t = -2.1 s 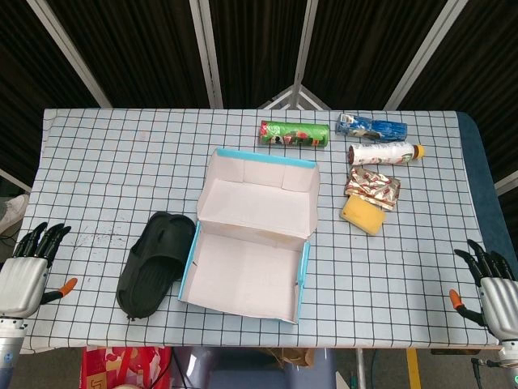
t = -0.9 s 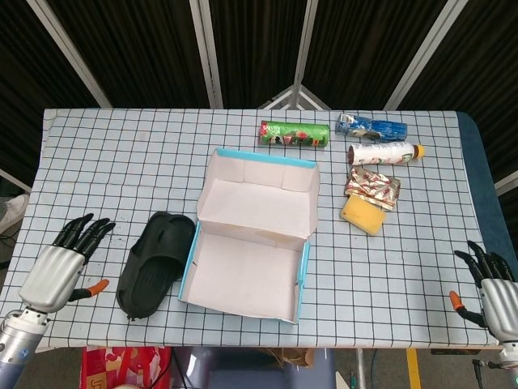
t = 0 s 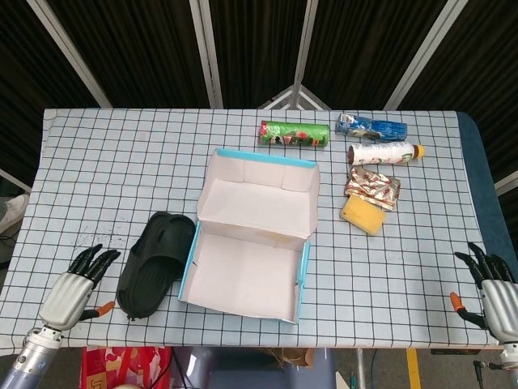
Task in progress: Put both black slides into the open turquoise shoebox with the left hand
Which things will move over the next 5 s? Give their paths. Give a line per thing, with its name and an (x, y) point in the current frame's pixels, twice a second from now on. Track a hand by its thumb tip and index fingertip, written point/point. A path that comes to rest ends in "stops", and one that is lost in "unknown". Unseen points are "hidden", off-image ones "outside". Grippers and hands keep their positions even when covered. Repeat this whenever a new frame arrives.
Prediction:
black slide sandal: (147, 260) (147, 260) (148, 258) (149, 256) (150, 255) (150, 255) (150, 255) (150, 256) (140, 254) (111, 235) (160, 206)
left robot hand: (114, 302)/(121, 253) (123, 296)/(132, 248) (123, 292)/(134, 246) (125, 294)/(136, 250) (125, 297)/(136, 249) (126, 291)/(135, 244) (129, 296)/(142, 245) (131, 294)/(141, 245) (124, 288)/(128, 252) (96, 271)/(99, 238) (128, 235)/(153, 226)

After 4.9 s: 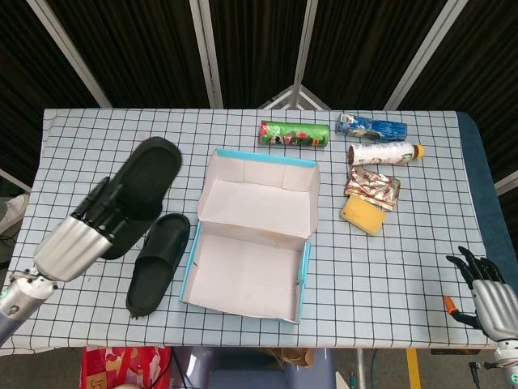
black slide sandal: (138, 198) (219, 227) (253, 237) (256, 248) (252, 251) (243, 247) stops
left robot hand: (113, 233)/(127, 218) (174, 238)/(220, 245) (212, 239)/(253, 254) (216, 247)/(255, 261) (212, 251)/(249, 262) (206, 248)/(242, 257) (209, 245)/(246, 254) (211, 242)/(253, 251) (209, 243)/(261, 249) (186, 250)/(232, 237) (154, 260)/(176, 208)

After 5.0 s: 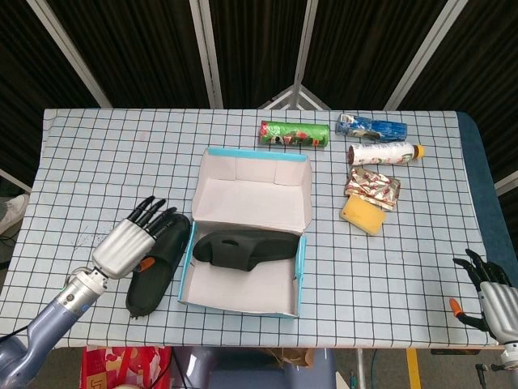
black slide sandal: (159, 264) (159, 264) (159, 264) (157, 264) (150, 263) (130, 221) (206, 219) (235, 246) (247, 261) (247, 274) (245, 282)
left robot hand: (154, 260)/(176, 208) (141, 267)/(157, 216) (154, 266)/(168, 222) (155, 264)/(166, 227) (147, 258)/(160, 224) (124, 221)/(151, 182) (220, 243)/(257, 212) (255, 274)/(292, 236) (264, 285)/(303, 255) (265, 295)/(303, 270) (264, 301)/(299, 282)

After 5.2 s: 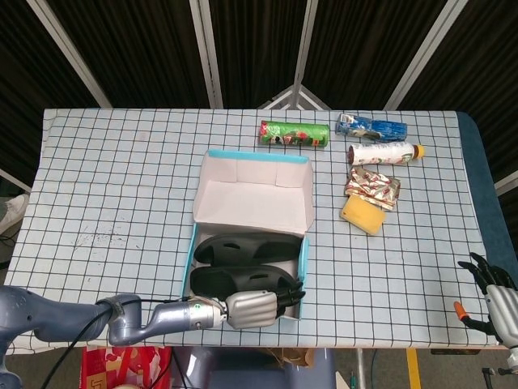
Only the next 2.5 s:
left robot hand: (264, 303)/(297, 286) (262, 304)/(296, 285) (255, 299)/(288, 281) (232, 282)/(274, 258) (159, 262)/(193, 217) (88, 267)/(74, 215)

